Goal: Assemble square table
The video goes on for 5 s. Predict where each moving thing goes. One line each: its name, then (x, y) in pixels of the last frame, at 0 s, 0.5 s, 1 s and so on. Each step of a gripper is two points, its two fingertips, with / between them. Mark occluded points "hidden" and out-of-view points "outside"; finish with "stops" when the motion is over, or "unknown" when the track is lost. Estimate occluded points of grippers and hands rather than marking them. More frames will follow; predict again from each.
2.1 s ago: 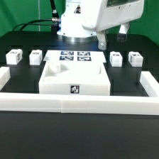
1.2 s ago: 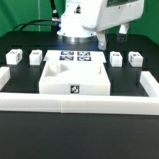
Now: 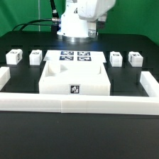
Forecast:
white square tabletop: (75, 77) (75, 77) (75, 77) (75, 77) (75, 77) (75, 77) (76, 78) (81, 79) (97, 83) (115, 85) (116, 86)
gripper: (92, 35)/(97, 28) (93, 36)/(92, 29) (81, 47)/(80, 40) (77, 64)/(77, 55) (76, 72)/(75, 62) (75, 68)/(75, 66) (75, 68)/(75, 67) (76, 68)/(75, 67) (94, 73)/(94, 72) (113, 76)/(113, 75) (115, 77)/(114, 76)

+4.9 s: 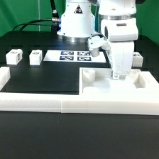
gripper: (115, 77)/(114, 76) (114, 77)/(114, 76) (116, 82)/(112, 73) (116, 82)/(112, 72) (120, 74)/(118, 65) (137, 60)/(143, 54) (135, 54)/(151, 50) (140, 49)/outside (134, 47)/(157, 46) (133, 42)/(155, 43) (139, 51)/outside

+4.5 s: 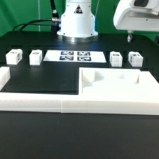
white tagged table leg: (136, 59) (136, 59) (136, 59) (136, 59) (136, 59) (136, 59) (136, 59) (137, 59) (137, 47) (136, 37) (136, 33)
gripper: (133, 42)/(155, 43) (139, 51)/outside (138, 52)/outside (128, 53)/(149, 54) (127, 56)/(148, 56) (127, 58)/(148, 59) (132, 59)/(143, 59) (133, 59)/(142, 59) (132, 46)/(142, 45) (133, 44)/(143, 44) (129, 32)/(141, 31)

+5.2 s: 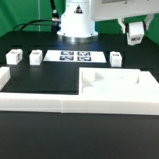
white tagged table leg: (135, 34) (140, 42) (145, 50) (150, 58) (151, 63) (144, 63) (148, 69) (148, 75) (146, 75) (145, 74) (145, 74)
gripper: (128, 32)/(141, 31) (122, 41)/(136, 38) (115, 44)/(129, 43) (147, 57)/outside (147, 59)/outside (135, 56)/(148, 55) (140, 64)/(152, 63) (139, 70)/(152, 69) (138, 70)/(151, 69) (131, 70)/(158, 69) (130, 70)/(158, 69)

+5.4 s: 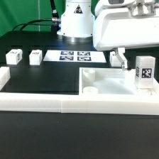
white tagged table leg: (145, 74) (145, 74) (146, 74) (146, 74) (147, 74) (147, 74) (146, 74) (144, 74) (143, 74) (141, 74) (144, 75)
gripper: (130, 68)/outside (133, 70)/outside (130, 71)/outside (138, 69)/(152, 68) (143, 68)/(156, 71) (145, 69)/(153, 74) (141, 66)/outside (131, 69)/outside (125, 73)/(156, 68) (133, 72)/(148, 70) (135, 72)/(149, 74)

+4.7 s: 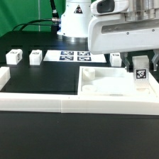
white tagged table leg: (141, 74) (145, 76) (147, 76) (147, 76) (147, 76) (147, 76) (146, 76) (146, 76) stops
gripper: (134, 72)/(149, 71) (137, 72)/(148, 75) (138, 71)/(145, 76) (140, 66)/outside (133, 70)/outside (128, 72)/(158, 70) (137, 71)/(151, 71) (140, 70)/(151, 75) (142, 70)/(148, 75) (134, 69)/outside (129, 72)/outside

